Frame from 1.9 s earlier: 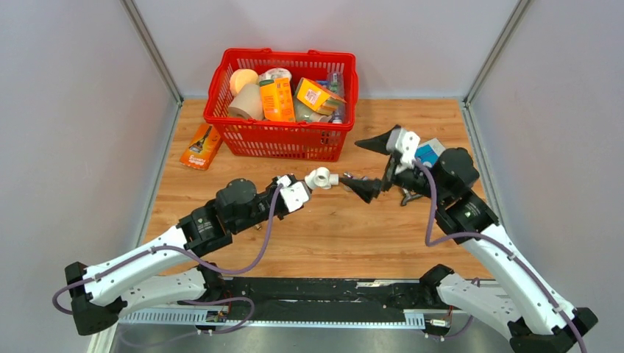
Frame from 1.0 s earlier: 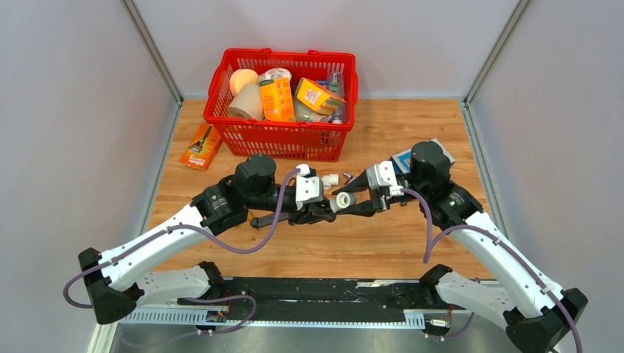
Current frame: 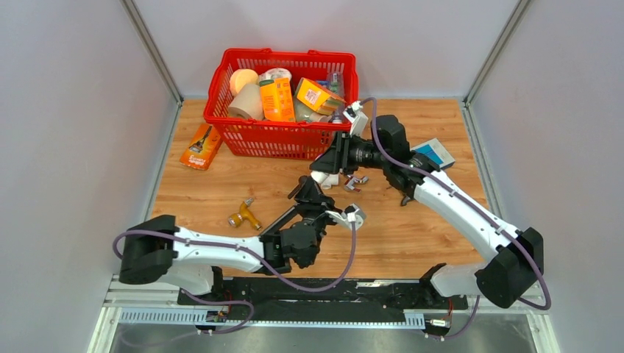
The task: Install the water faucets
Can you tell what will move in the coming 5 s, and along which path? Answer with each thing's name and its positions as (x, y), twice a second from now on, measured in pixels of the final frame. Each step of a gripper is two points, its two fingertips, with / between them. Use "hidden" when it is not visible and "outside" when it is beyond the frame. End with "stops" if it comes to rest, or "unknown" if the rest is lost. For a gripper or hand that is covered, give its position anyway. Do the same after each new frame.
dark metal long-spout faucet: (295, 207) (292, 201) (294, 209) (295, 216) (292, 212) (315, 211) (324, 212) (325, 212) (324, 212) (316, 202) (299, 195)
white plastic elbow fitting: (321, 174) (323, 180) (331, 190) (337, 198) (333, 195) (328, 195) (327, 195) (327, 195) (328, 195) (323, 178) (311, 165)
robot's left gripper: (313, 178)/(318, 184) (309, 188)/(314, 197) (318, 200)/(320, 210) (327, 203)/(327, 213) (324, 196)/(325, 206) (317, 190)/(320, 207) (319, 192)/(322, 209) (316, 193)/(319, 214) (326, 196)/(327, 215) (326, 195)/(327, 203) (306, 178)/(313, 184)
robot's right gripper: (312, 165)/(318, 165) (323, 165)/(339, 143) (334, 210)/(334, 174) (330, 213)/(326, 191) (327, 207)/(324, 194) (327, 209)/(324, 196) (327, 209)/(324, 197) (327, 209)/(324, 197) (327, 209)/(324, 196) (323, 198)/(322, 186) (311, 181)/(326, 162)

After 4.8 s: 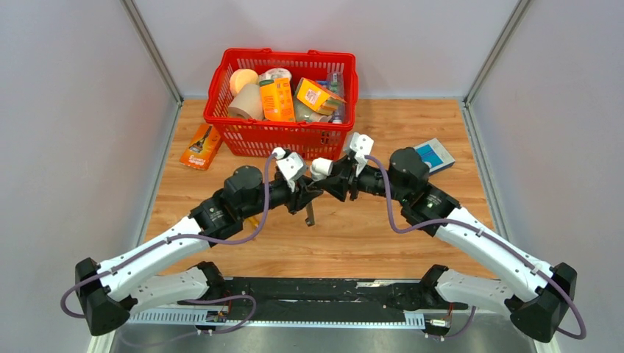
dark metal long-spout faucet: (311, 197) (287, 192) (307, 218) (308, 220) (302, 205) (291, 189) (285, 198) (291, 213) (296, 213) (291, 211) (280, 203)
white plastic elbow fitting: (321, 169) (301, 161) (328, 199) (332, 204) (326, 184) (316, 160) (319, 170) (336, 195) (342, 200) (338, 197) (324, 184)
robot's left gripper: (318, 183)/(322, 190) (294, 177)/(300, 183) (319, 208)/(319, 217) (321, 216)/(320, 225) (314, 193)/(317, 202) (305, 177)/(311, 183) (295, 180)/(301, 187) (320, 201)/(321, 209) (323, 204)/(323, 213) (320, 202)/(321, 211) (303, 188)/(306, 197)
robot's right gripper: (316, 181)/(320, 170) (322, 184)/(337, 153) (332, 218)/(325, 178) (332, 224)/(321, 192) (320, 195)/(318, 177) (308, 163)/(319, 156) (326, 178)/(338, 148) (339, 211)/(336, 174) (338, 218)/(332, 184) (334, 210)/(331, 194) (318, 196)/(320, 187)

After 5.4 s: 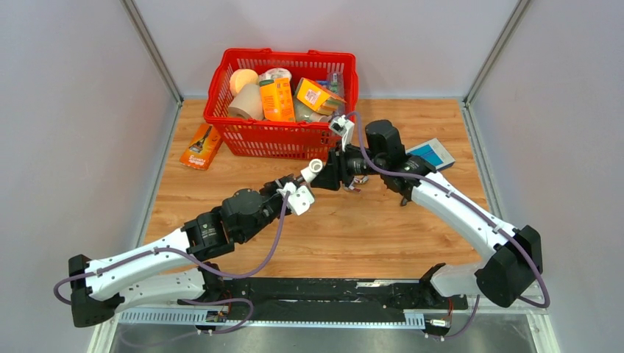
dark metal long-spout faucet: (279, 192) (278, 200) (282, 203) (284, 202) (293, 198) (293, 198) (290, 192) (295, 207) (305, 205) (323, 210) (323, 210)
white plastic elbow fitting: (312, 170) (317, 180) (325, 185) (327, 183) (327, 175) (328, 178) (330, 188) (335, 207) hidden (355, 231) (355, 231)
robot's left gripper: (294, 176)/(300, 185) (295, 184)/(300, 193) (306, 189)/(310, 199) (310, 188)/(313, 198) (313, 183)/(319, 192) (305, 179)/(314, 192) (247, 139)/(262, 145) (202, 164)/(220, 161) (189, 169)/(211, 164) stops
robot's right gripper: (311, 183)/(316, 178) (322, 196)/(329, 169) (322, 203)/(324, 175) (317, 197)/(318, 186) (314, 183)/(317, 174) (318, 187)/(322, 179) (328, 196)/(335, 188) (329, 214)/(336, 205) (334, 218)/(341, 211) (344, 216)/(358, 208) (351, 201)/(376, 193)

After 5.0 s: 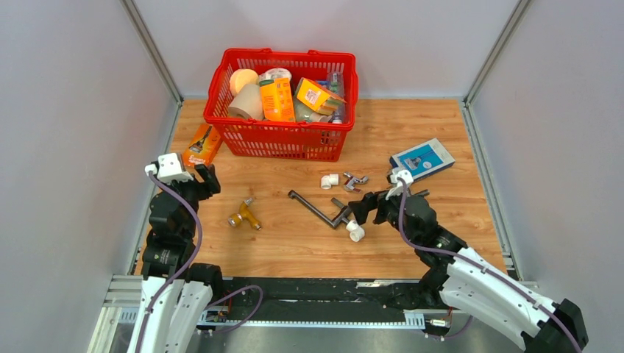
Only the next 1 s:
robot's left gripper: (186, 170)/(211, 165) (185, 171)/(212, 166) (168, 187)/(198, 179)
robot's right gripper: (350, 203)/(374, 194) (380, 176)/(408, 174) (448, 163)/(484, 175)

